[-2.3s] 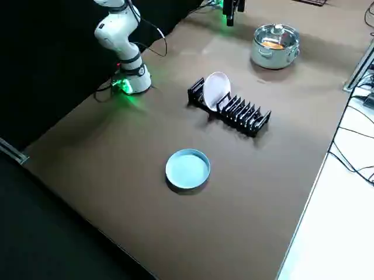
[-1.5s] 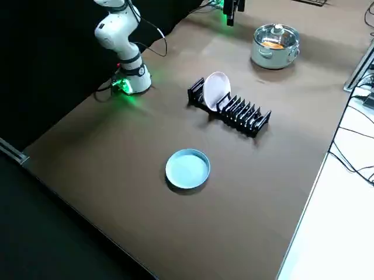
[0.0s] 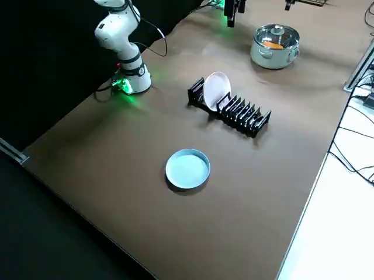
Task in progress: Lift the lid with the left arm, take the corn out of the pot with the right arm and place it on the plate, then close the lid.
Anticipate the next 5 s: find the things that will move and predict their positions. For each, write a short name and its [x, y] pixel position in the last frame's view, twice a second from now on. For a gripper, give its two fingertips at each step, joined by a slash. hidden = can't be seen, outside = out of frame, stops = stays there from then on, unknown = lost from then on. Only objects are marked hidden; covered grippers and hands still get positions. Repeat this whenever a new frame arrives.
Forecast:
glass pot lid with metal knob: [276, 36] [276, 36] [276, 36] [277, 36] [277, 37] [277, 37] [277, 36] [279, 32] [281, 27] [294, 16] [307, 5]
left gripper: [231, 27]/[241, 13] [231, 26]/[242, 12] [232, 26]/[242, 12] [232, 26]/[242, 12] [232, 25]/[242, 11] [233, 25]/[243, 11] [233, 24]/[243, 10] [233, 24]/[242, 10] [232, 24]/[242, 10] [248, 23]/[257, 10] [263, 21]/[272, 10]
right gripper: [287, 10]/[293, 3] [283, 19]/[289, 11] [278, 27]/[284, 20] [277, 31]/[282, 24] [278, 32]/[282, 26] [278, 33]/[281, 27] [278, 32]/[281, 27] [280, 27]/[283, 22] [283, 23]/[285, 17] outside outside

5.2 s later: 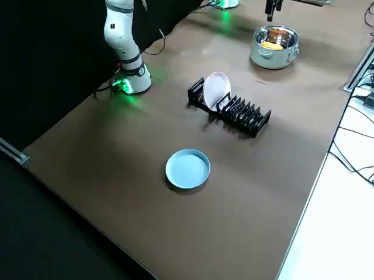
orange-yellow corn cob: [272, 46] [272, 46] [272, 46] [272, 46] [273, 46] [274, 44] [277, 36] [283, 26] [279, 37] [257, 81] [235, 124]
left gripper: [269, 21]/[278, 10] [275, 37]/[284, 26] [272, 45]/[280, 35] [269, 50]/[276, 41] [269, 49]/[275, 42] [270, 47]/[274, 42] [271, 40]/[275, 34] [276, 31]/[281, 24] [272, 43]/[277, 35] [249, 87]/[255, 78] [226, 132]/[233, 122]

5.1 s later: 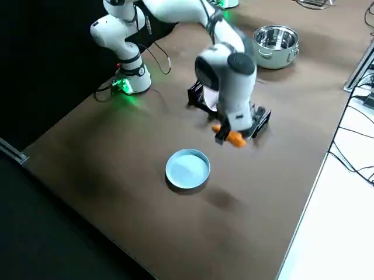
glass pot lid with metal knob: [314, 2] [314, 2] [314, 2] [314, 2] [314, 2] [314, 1] [304, 4] [294, 7] [287, 13] [283, 22] [280, 31]
orange-yellow corn cob: [229, 136] [208, 162] [201, 166] [195, 169] [189, 171] stops
left gripper: [220, 143]/[227, 134] [199, 170]/[207, 162] [193, 173]/[201, 165] [188, 175]/[196, 167] [183, 177]/[191, 169] [183, 178]/[195, 165] [202, 127]/[214, 112] [222, 72]/[233, 56] [229, 46]/[239, 29] [224, 44]/[234, 28] [219, 43]/[229, 28]
right gripper: outside outside outside outside outside outside outside [292, 2]/[294, 0] [289, 7]/[292, 4] [285, 16]/[288, 13] [281, 25]/[284, 21]

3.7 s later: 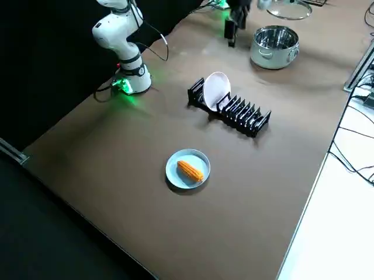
glass pot lid with metal knob: [289, 9] [285, 17] [282, 26] [278, 35] stops
left gripper: [231, 47]/[242, 29] [226, 45]/[237, 29] [221, 43]/[232, 28] [217, 42]/[227, 27] [216, 43]/[226, 28] [214, 44]/[226, 29] [212, 44]/[225, 30] [212, 45]/[225, 30] [213, 43]/[226, 29] [217, 40]/[229, 26] [224, 34]/[234, 21]
right gripper: [292, 2]/[294, 0] [288, 11]/[290, 8] [284, 20]/[286, 16] [280, 29]/[282, 24] [279, 31]/[282, 26] [279, 32]/[282, 26] [279, 32]/[282, 26] [279, 32]/[282, 26] outside outside outside

